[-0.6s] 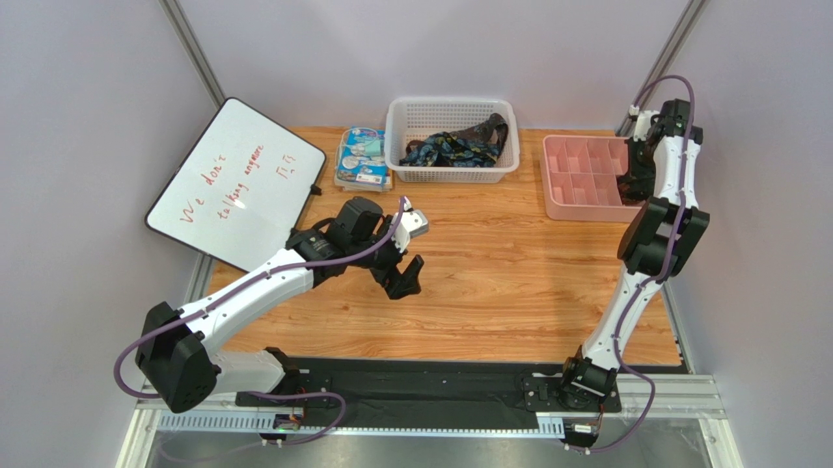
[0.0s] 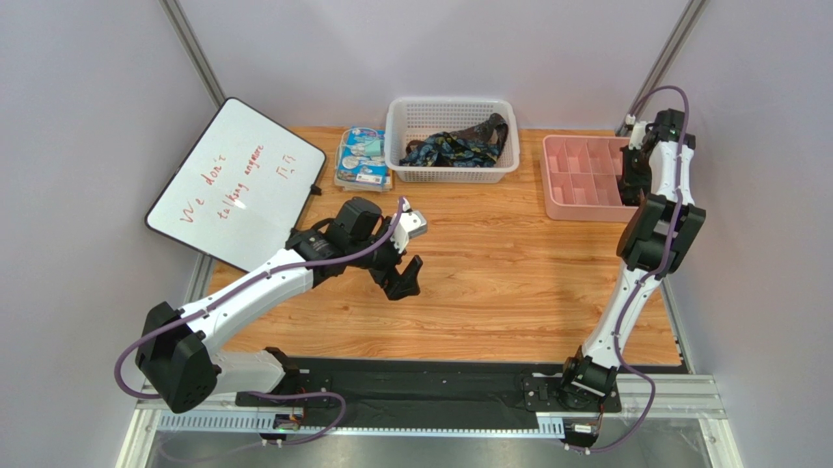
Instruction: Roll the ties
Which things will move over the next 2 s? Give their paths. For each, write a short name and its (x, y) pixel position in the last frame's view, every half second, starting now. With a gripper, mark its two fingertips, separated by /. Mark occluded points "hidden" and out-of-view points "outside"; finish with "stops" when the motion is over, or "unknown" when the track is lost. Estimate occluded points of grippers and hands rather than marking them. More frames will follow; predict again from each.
robot's left gripper: (401, 264)/(419, 291) (401, 263)/(418, 290) (392, 254)/(411, 277) (348, 214)/(375, 224) (321, 239)/(352, 248)
robot's right gripper: (625, 191)/(627, 191) (620, 190)/(638, 189) (620, 173)/(657, 174) (567, 177)/(602, 179) (526, 246)/(557, 250)

